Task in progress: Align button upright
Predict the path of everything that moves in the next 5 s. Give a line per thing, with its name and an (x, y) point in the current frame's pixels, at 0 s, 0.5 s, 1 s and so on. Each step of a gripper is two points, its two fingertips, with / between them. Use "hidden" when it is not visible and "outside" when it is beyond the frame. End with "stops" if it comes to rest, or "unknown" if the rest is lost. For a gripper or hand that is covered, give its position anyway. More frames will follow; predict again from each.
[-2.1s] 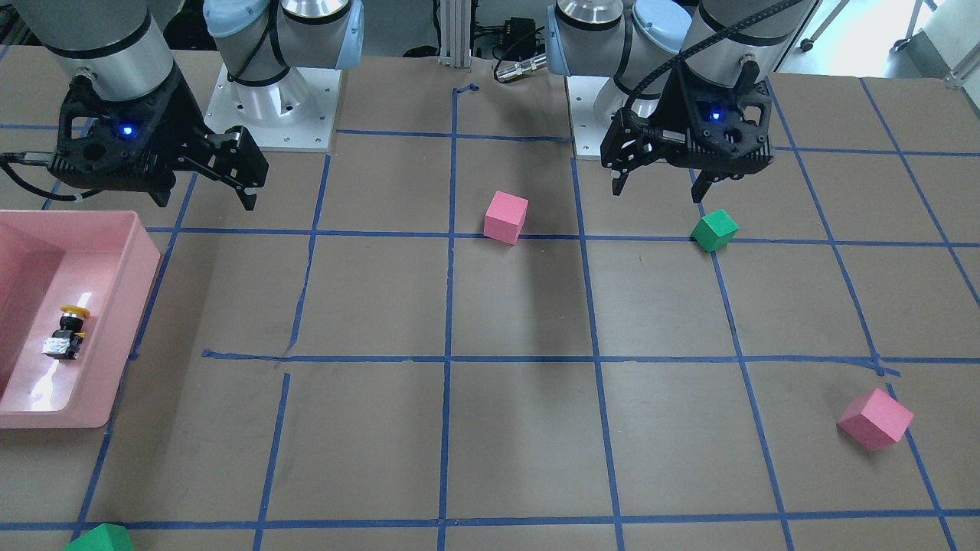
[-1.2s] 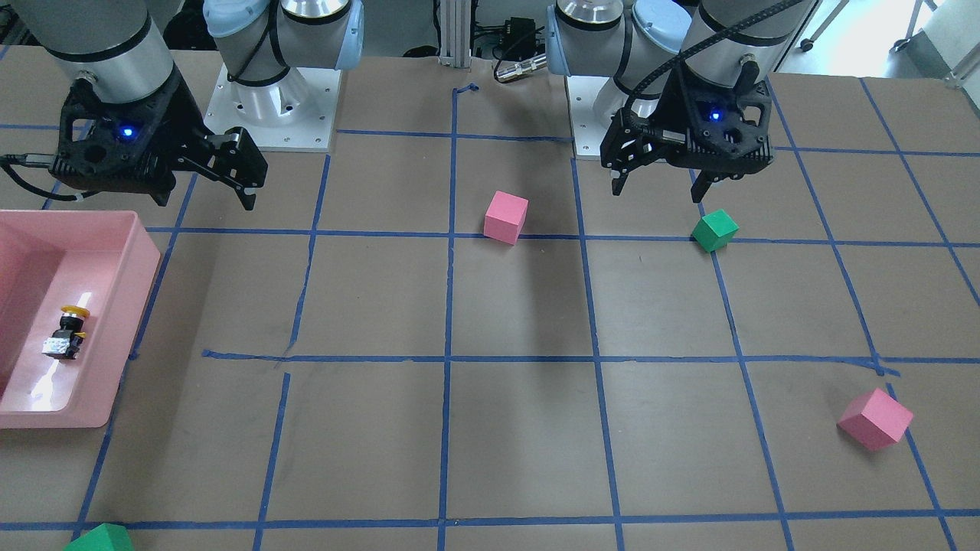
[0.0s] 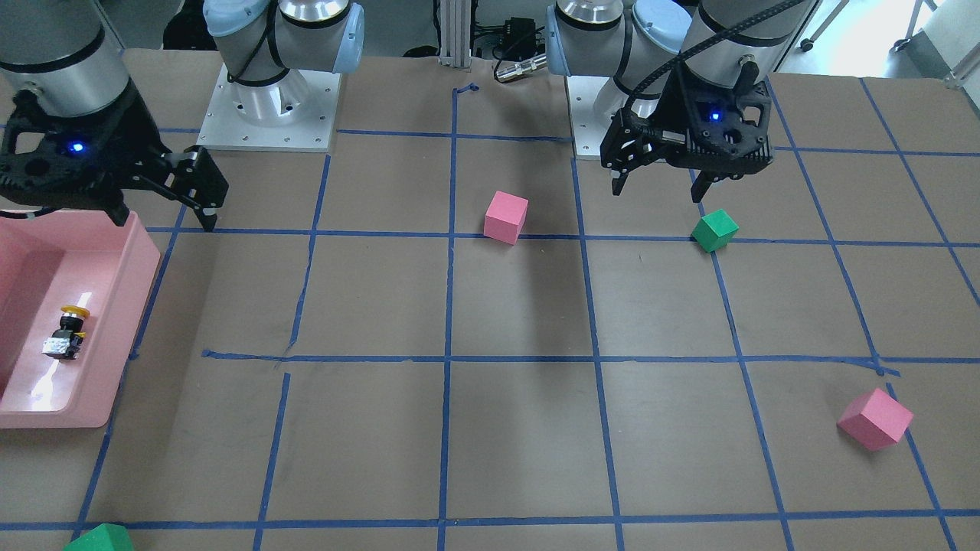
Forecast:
yellow push button: (66, 332) (66, 332) (66, 332) (66, 332) (66, 332) (66, 332) (62, 331) (46, 324) (18, 315) (91, 334) (197, 361)
robot's right gripper: (206, 225)/(124, 220) (67, 254)/outside (27, 276)/outside (43, 292)/outside (67, 308)/(8, 302) (81, 317)/(24, 310) (86, 318)/(41, 313) (65, 312)/(41, 309) (30, 296)/(3, 293) (23, 298)/outside (158, 333)/(126, 332)

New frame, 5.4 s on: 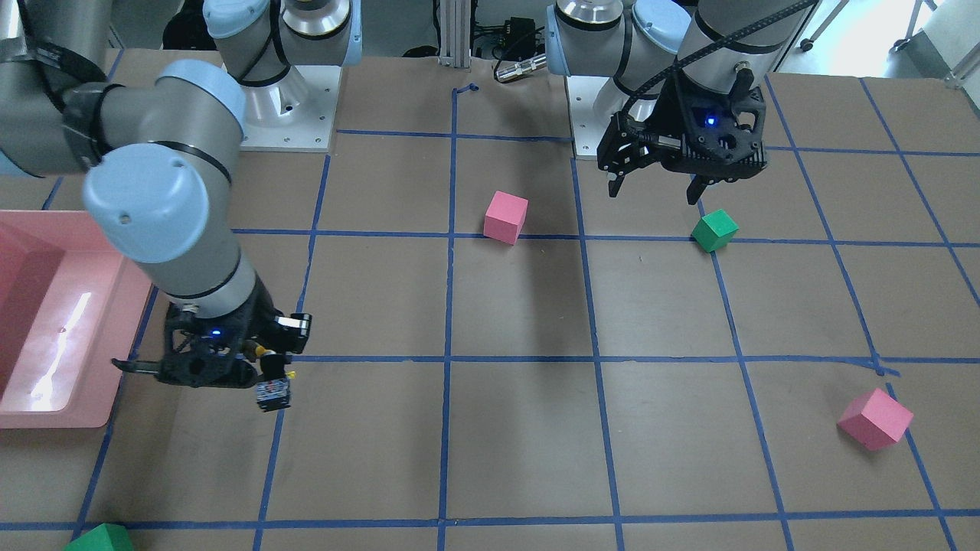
yellow push button: (273, 381) (337, 390) (402, 399) (467, 408) stops
robot's left gripper: (686, 199)/(614, 193) (686, 199)/(614, 193) (686, 199)/(614, 193) (686, 199)/(615, 193) (686, 199)/(615, 193) (686, 199)/(614, 193) (685, 199)/(614, 193) (683, 207)/(612, 202) (664, 266)/(596, 266) (598, 335)/(534, 338) (543, 369)/(483, 376)
robot's right gripper: (286, 355)/(256, 354) (398, 380)/(370, 379) (450, 393)/(425, 391) (473, 388)/(449, 385) (479, 385)/(456, 381) (491, 374)/(437, 365) (460, 335)/(397, 329) (342, 284)/(271, 276) (297, 252)/(220, 244) (284, 248)/(206, 242) (282, 239)/(203, 233)

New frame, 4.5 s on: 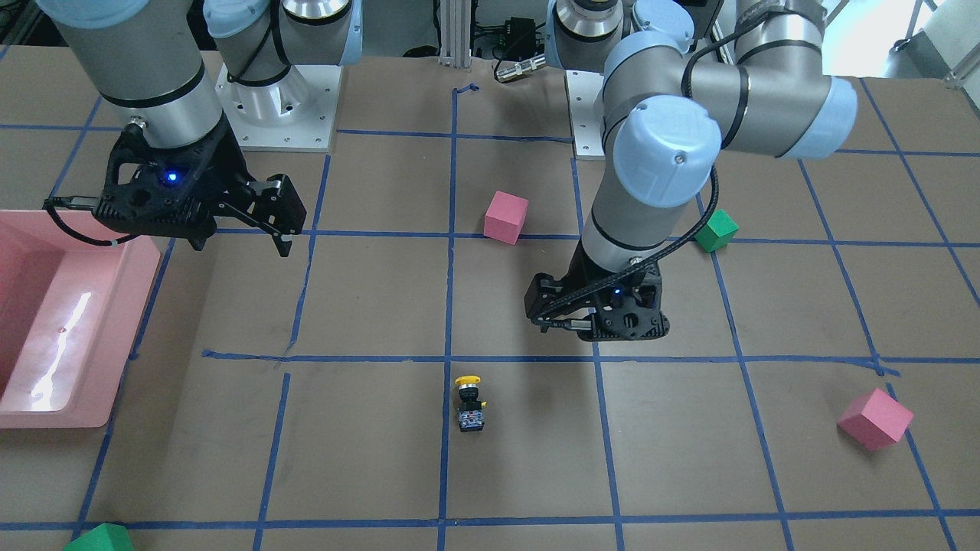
robot's left gripper: (595, 338)/(531, 342) (539, 370)/(480, 377) (504, 380)/(447, 387) (498, 383)/(439, 385) (498, 360)/(441, 356) (481, 340)/(425, 336) (480, 350)/(427, 347) (489, 364)/(436, 362) (496, 371)/(445, 370) (491, 379)/(442, 378) (487, 381)/(443, 380)

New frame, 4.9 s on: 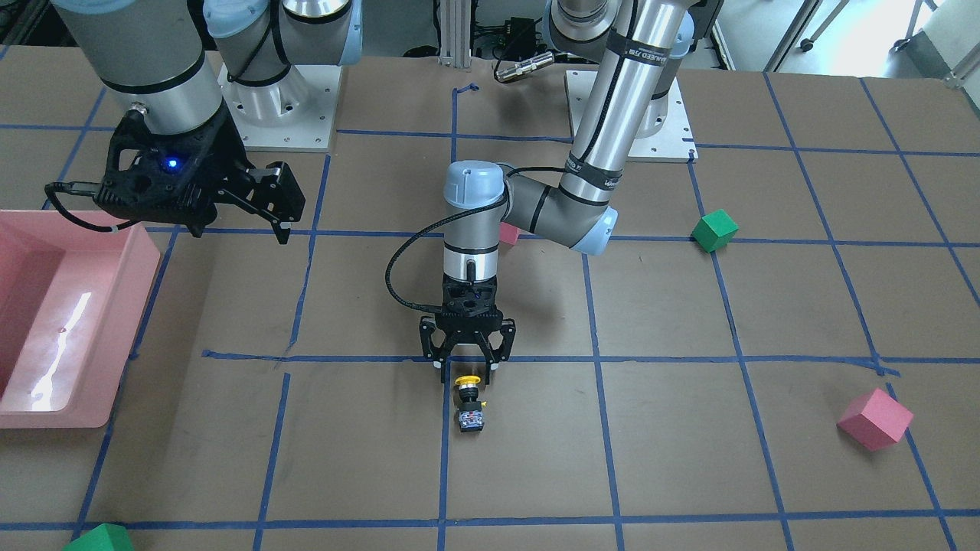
yellow push button: (470, 404) (470, 404) (470, 403) (470, 402) (471, 401) (473, 400) (460, 367) (444, 330) (444, 338) (444, 346) (444, 349)
robot's left gripper: (487, 381)/(443, 380) (479, 384)/(451, 383) (478, 384)/(452, 383) (477, 384)/(453, 383) (475, 382)/(451, 382) (479, 377)/(453, 376) (472, 332)/(446, 331) (448, 299)/(425, 304) (440, 315)/(418, 324) (450, 333)/(429, 343) (448, 329)/(428, 339)
robot's right gripper: (283, 237)/(205, 231) (283, 237)/(205, 231) (283, 237)/(205, 231) (279, 237)/(201, 230) (276, 232)/(195, 225) (297, 224)/(218, 221) stops

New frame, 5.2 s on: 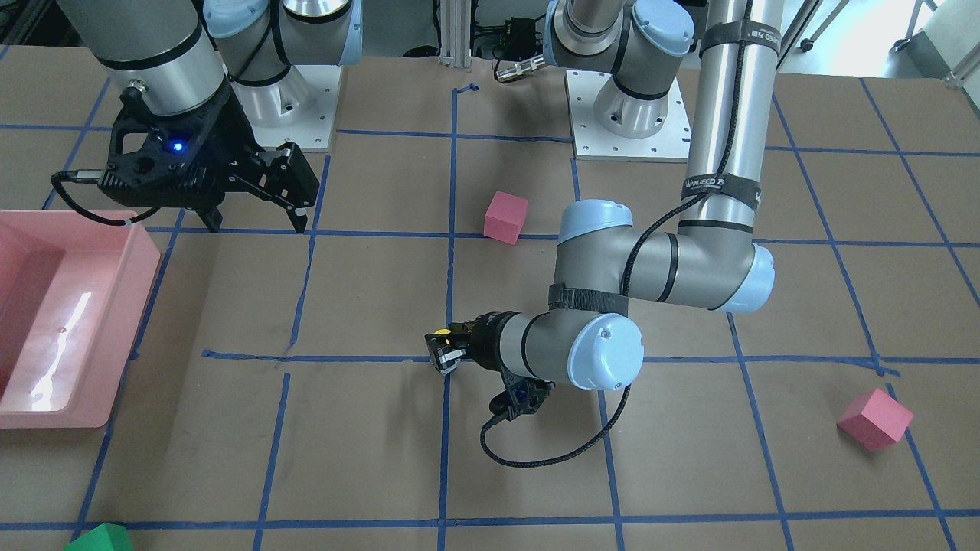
robot's left gripper: (449, 329)/(429, 339) (454, 327)/(427, 340) (485, 313)/(436, 333) (563, 245)/(501, 250) (661, 199)/(588, 194) (692, 211)/(616, 205) stops
robot's right gripper: (301, 226)/(222, 225) (299, 227)/(221, 225) (298, 227)/(220, 225) (298, 225)/(220, 224) (296, 208)/(218, 206) (273, 190)/(193, 185) stops

